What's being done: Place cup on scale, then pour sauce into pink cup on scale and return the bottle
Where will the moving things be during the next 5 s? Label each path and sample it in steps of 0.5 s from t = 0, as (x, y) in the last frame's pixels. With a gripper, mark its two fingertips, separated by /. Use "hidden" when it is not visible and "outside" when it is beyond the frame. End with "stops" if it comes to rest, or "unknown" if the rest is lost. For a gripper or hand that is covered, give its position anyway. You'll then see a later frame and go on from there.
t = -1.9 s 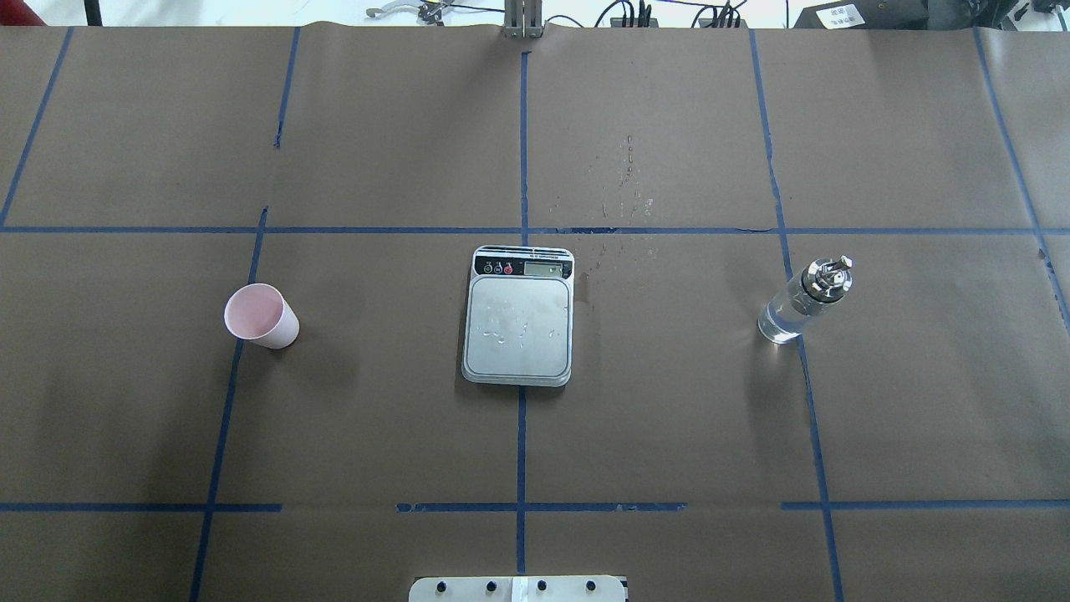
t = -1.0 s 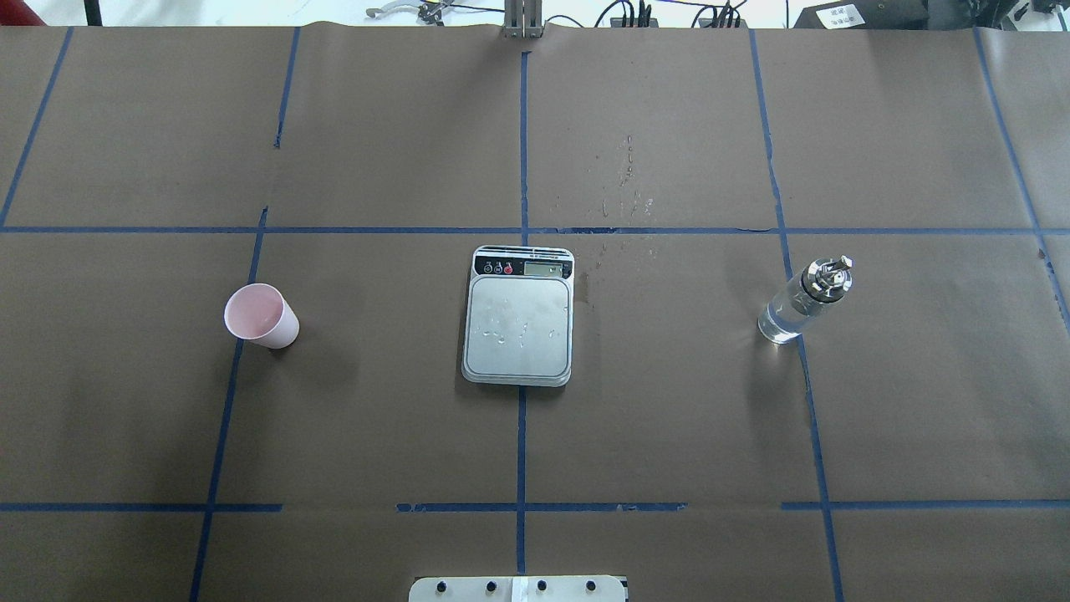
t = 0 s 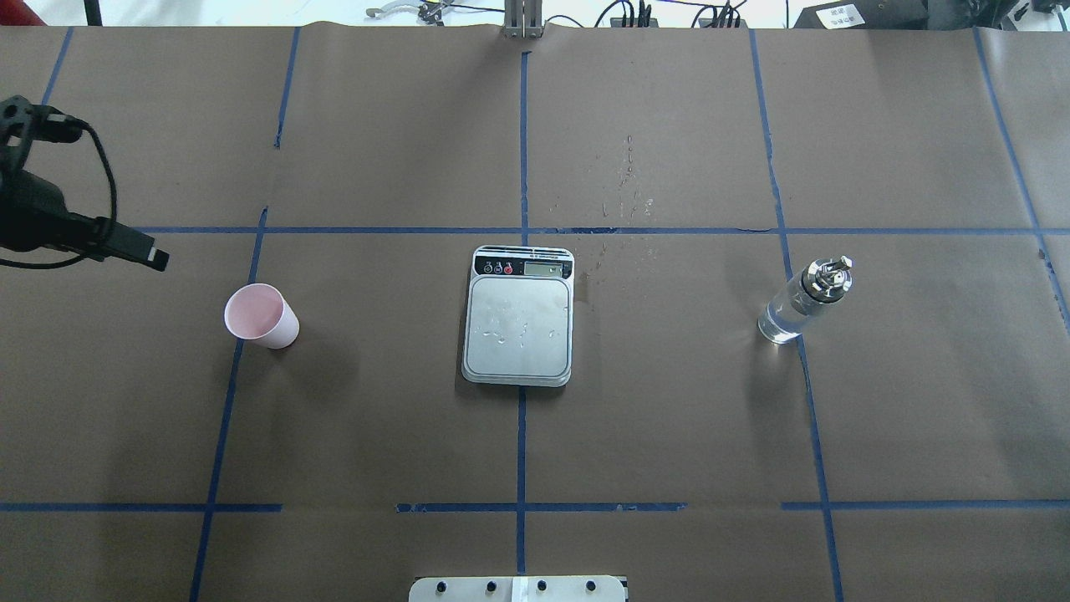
pink cup: (262, 316) (262, 316) (262, 316) (262, 316) (262, 316) (299, 295) (389, 283) (494, 288) (525, 300) stops
robot's left gripper: (101, 254)/(158, 264) (186, 288)/(243, 297) (199, 307)/(257, 316) (202, 309)/(259, 318) (211, 313)/(258, 319) (252, 311)/(256, 311) (353, 280)/(355, 280) (477, 295)/(479, 295) (495, 306)/(497, 306) (493, 307)/(496, 306) (483, 309)/(505, 303)
robot's right gripper: outside outside outside outside outside outside outside outside outside (1065, 276)/outside (1017, 261)/(1059, 244)

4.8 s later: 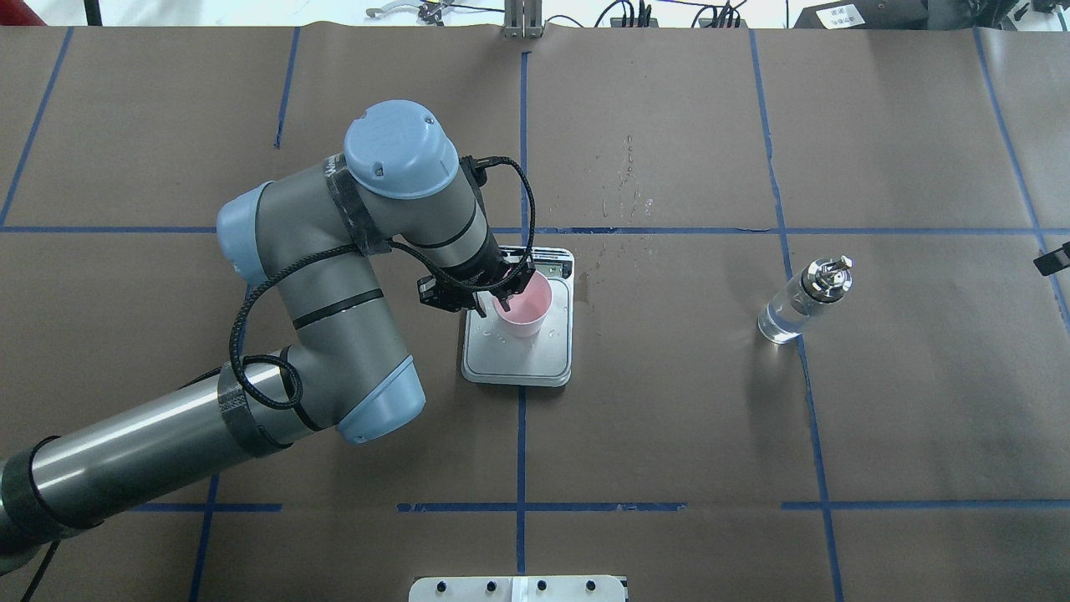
robot's left gripper: (486, 309)/(500, 305) (472, 307)/(495, 300) (463, 301)/(486, 294) (456, 294)/(479, 287) (445, 279)/(468, 273) (405, 269)/(428, 262) (390, 262)/(413, 256) (378, 263)/(401, 257) (367, 260)/(393, 253) (311, 258)/(364, 249) (298, 257)/(366, 246)
robot's right gripper: (1038, 269)/outside (948, 251)/(998, 243) (885, 292)/(941, 283) (809, 341)/(870, 337) (782, 363)/(847, 356) (792, 334)/(859, 333) (797, 322)/(864, 322) (794, 321)/(859, 319) (776, 319)/(842, 315) stops

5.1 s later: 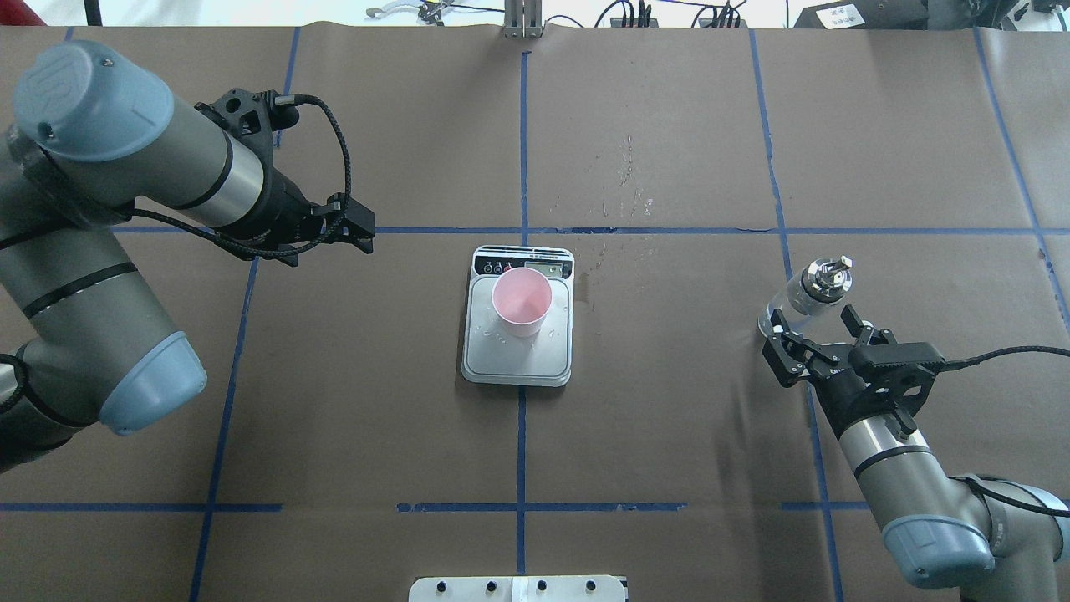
clear glass bottle with metal spout: (804, 303) (804, 303) (804, 303) (803, 298) (802, 295) (802, 294) (791, 286) (769, 278) (725, 267) (670, 248) (660, 241)
robot's left gripper: (298, 257)/(366, 246) (297, 257)/(365, 245) (294, 258)/(363, 246) (293, 259)/(362, 247) (291, 260)/(360, 248) (291, 259)/(360, 247) (290, 258)/(359, 246) (288, 257)/(357, 245) (284, 256)/(354, 244) (276, 258)/(346, 245) (270, 258)/(340, 246)
robot's right gripper: (776, 312)/(841, 309) (766, 304)/(831, 301) (770, 297)/(834, 294) (765, 285)/(829, 282) (760, 283)/(824, 281) (768, 282)/(818, 280) (762, 272)/(806, 267) (731, 272)/(776, 263) (683, 260)/(729, 247) (641, 240)/(687, 222) (638, 226)/(676, 200)

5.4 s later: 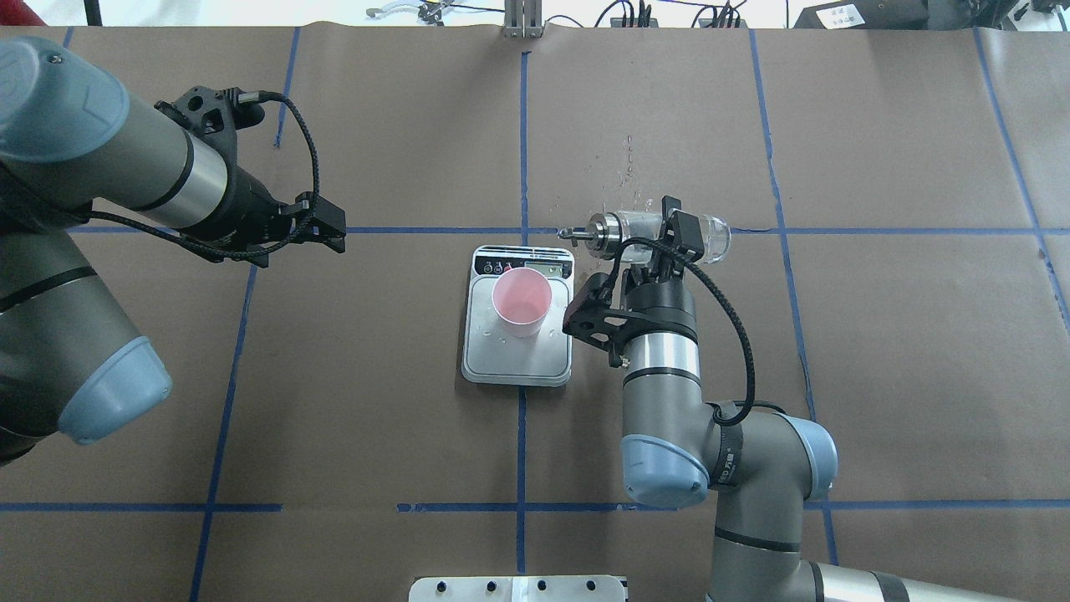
clear glass bottle with metal spout: (652, 236) (647, 243) (639, 239) (634, 232) (633, 228) (631, 235) (620, 250) (618, 249) (666, 240) (747, 242) (775, 257)
robot's right gripper: (644, 232)/(669, 201) (644, 238)/(656, 208) (642, 232)/(645, 203) (638, 222)/(630, 194) (640, 217)/(626, 191) (633, 224)/(634, 196) (617, 241)/(641, 215) (595, 245)/(639, 227) (645, 237)/(695, 227) (716, 245)/(765, 244) (740, 244)/(787, 246)

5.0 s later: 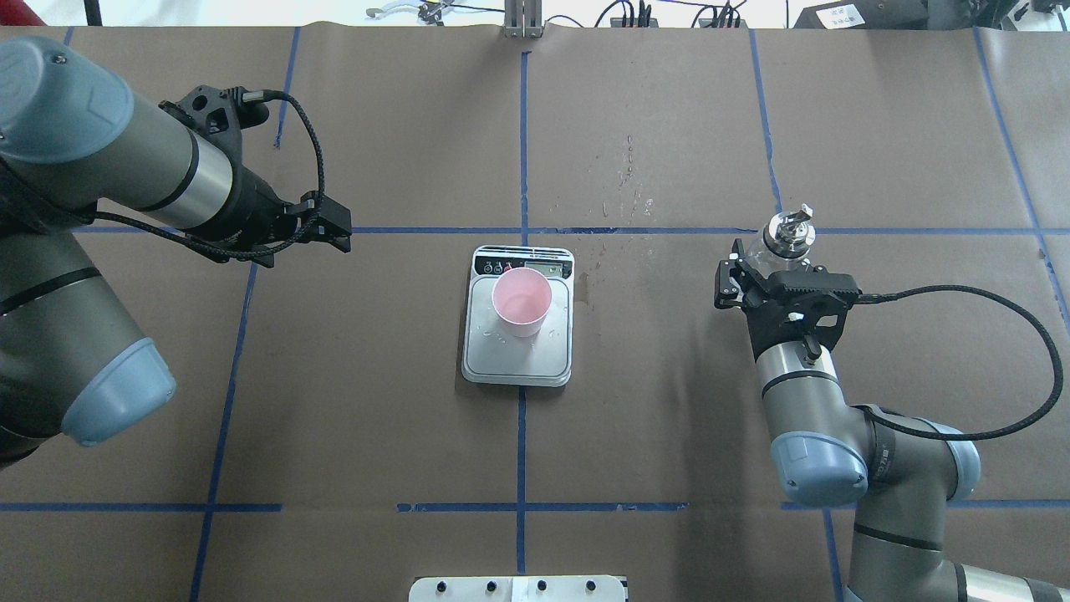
clear glass bottle with metal spout: (774, 256) (792, 267) (809, 278) stops
robot's left gripper: (274, 258)/(344, 245) (273, 258)/(343, 244) (273, 258)/(342, 245) (272, 259)/(341, 245) (271, 259)/(341, 245) (271, 259)/(341, 246) (271, 260)/(341, 246) (270, 259)/(339, 245) (266, 261)/(336, 247) (230, 272)/(300, 264) (141, 216)/(212, 221)
robot's right gripper: (739, 244)/(786, 247) (766, 246)/(812, 250) (778, 256)/(821, 261) (782, 257)/(825, 261) (783, 262)/(827, 266) (770, 273)/(832, 278) (778, 301)/(841, 303) (798, 332)/(860, 331) (871, 357)/(929, 354) (908, 339)/(968, 334) (951, 279)/(1012, 273)

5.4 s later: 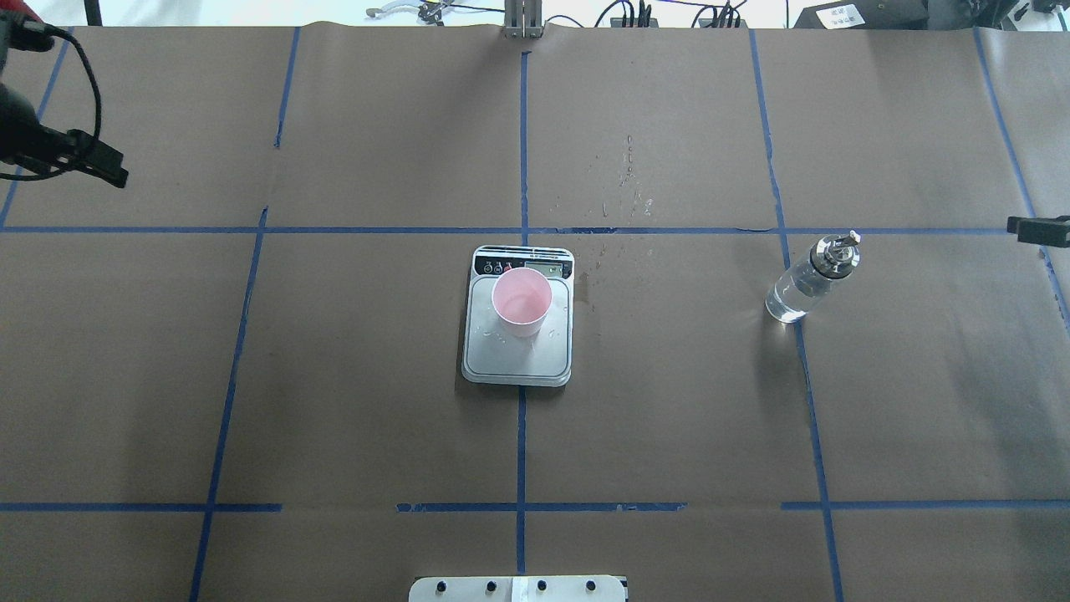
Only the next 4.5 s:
robot's left gripper: (51, 171)/(122, 182) outside outside outside outside outside outside outside outside outside
robot's right gripper: (1011, 226)/outside outside outside outside outside outside outside outside outside outside

